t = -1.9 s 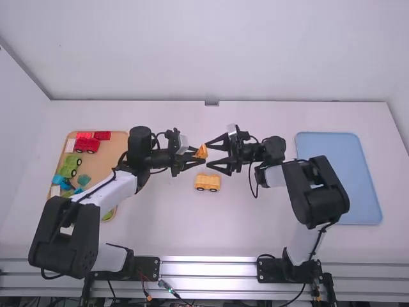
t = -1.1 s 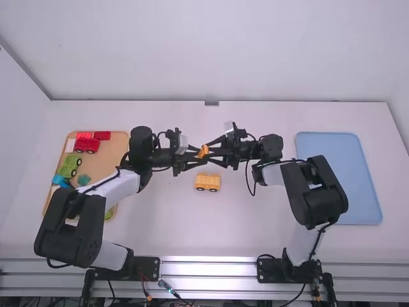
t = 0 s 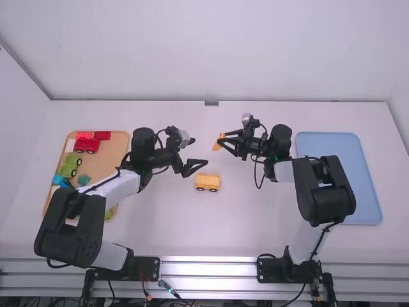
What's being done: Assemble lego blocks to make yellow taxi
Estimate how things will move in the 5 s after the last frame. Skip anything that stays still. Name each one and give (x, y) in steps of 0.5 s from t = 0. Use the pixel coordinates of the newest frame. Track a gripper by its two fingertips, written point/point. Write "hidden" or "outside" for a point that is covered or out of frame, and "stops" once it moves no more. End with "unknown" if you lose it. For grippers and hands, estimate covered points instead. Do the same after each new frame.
yellow lego roof block: (219, 142) (231, 149) (245, 163) (248, 182) (243, 185) stops
robot's left gripper: (195, 141)/(206, 161) (185, 137)/(201, 153) (185, 145)/(196, 166) (188, 144)/(188, 171) (170, 139)/(174, 166) (170, 146)/(175, 173) (193, 158)/(193, 184) (197, 164)/(196, 189) (200, 166)/(199, 190) (204, 168)/(202, 193) (204, 168)/(202, 193)
robot's right gripper: (219, 141)/(220, 136) (227, 147)/(232, 144) (238, 162)/(244, 156) (242, 183)/(245, 177) (238, 188)/(239, 181) (236, 195)/(240, 173) (237, 186)/(239, 165) (240, 193)/(241, 170) (239, 194)/(241, 170) (243, 192)/(244, 170) (243, 188)/(243, 175)

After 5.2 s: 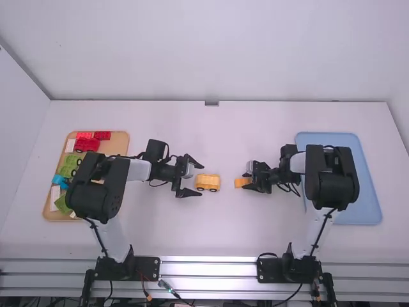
yellow lego roof block: (242, 183) (242, 181) (242, 181) (242, 181) (242, 181) (242, 181) (240, 180) (233, 177) (224, 175) (214, 176) (211, 178)
robot's right gripper: (243, 186)/(243, 176) (243, 185)/(243, 178) (243, 186)/(243, 177) (242, 193)/(243, 171) (238, 186)/(239, 176) (240, 185)/(241, 176) (240, 185)/(241, 179) (238, 184)/(238, 178) (224, 178)/(224, 172) (212, 181)/(212, 175) (210, 181)/(210, 175)

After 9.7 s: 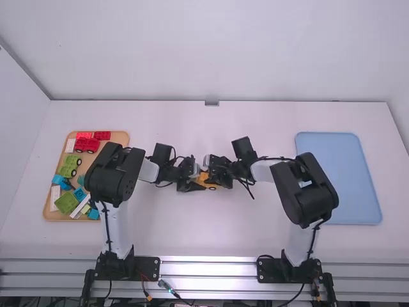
yellow lego roof block: (207, 177) (208, 177) (208, 177) (208, 177) (208, 177) (208, 177) (207, 177) (207, 177) (207, 176) (210, 174) (242, 157)
yellow lego car base with wheels: (207, 182) (208, 182) (208, 182) (208, 182) (208, 182) (208, 182) (207, 182) (207, 182) (207, 181) (211, 178) (243, 162)
robot's left gripper: (205, 174)/(206, 186) (205, 174)/(206, 186) (206, 174)/(206, 187) (206, 174)/(206, 187) (206, 174)/(206, 187) (206, 173)/(206, 190) (204, 171)/(205, 193) (186, 156)/(189, 179) (178, 155)/(181, 177) stops
robot's right gripper: (205, 181)/(206, 175) (205, 183)/(206, 175) (206, 184)/(207, 172) (206, 184)/(207, 172) (209, 181)/(211, 170) (221, 183)/(222, 165) (217, 190)/(221, 166) (209, 191)/(211, 169) (201, 192)/(204, 169) (204, 185)/(206, 172) (239, 169)/(245, 157)

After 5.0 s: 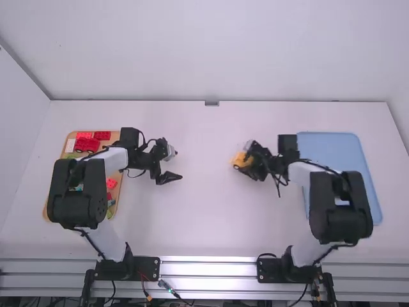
yellow lego roof block: (242, 157) (322, 154) (330, 164) (332, 175) (333, 180) hidden hidden hidden (333, 180) stops
yellow lego car base with wheels: (243, 162) (322, 159) (328, 168) (329, 177) (330, 181) stops
robot's left gripper: (178, 154)/(181, 176) (178, 148)/(182, 171) (172, 140)/(182, 158) (167, 139)/(181, 153) (158, 134)/(179, 145) (142, 124)/(166, 135) (124, 135)/(143, 137) (129, 165)/(138, 165) (137, 183)/(137, 183) (134, 178)/(134, 178) (132, 176)/(132, 176)
robot's right gripper: (239, 169)/(245, 157) (314, 160)/(329, 157) (323, 169)/(339, 170) (315, 174)/(340, 178) (317, 164)/(345, 169) (296, 148)/(323, 150) (280, 149)/(300, 149) (287, 162)/(296, 163) (287, 184)/(287, 184) (290, 181)/(290, 181) (293, 177)/(293, 177)

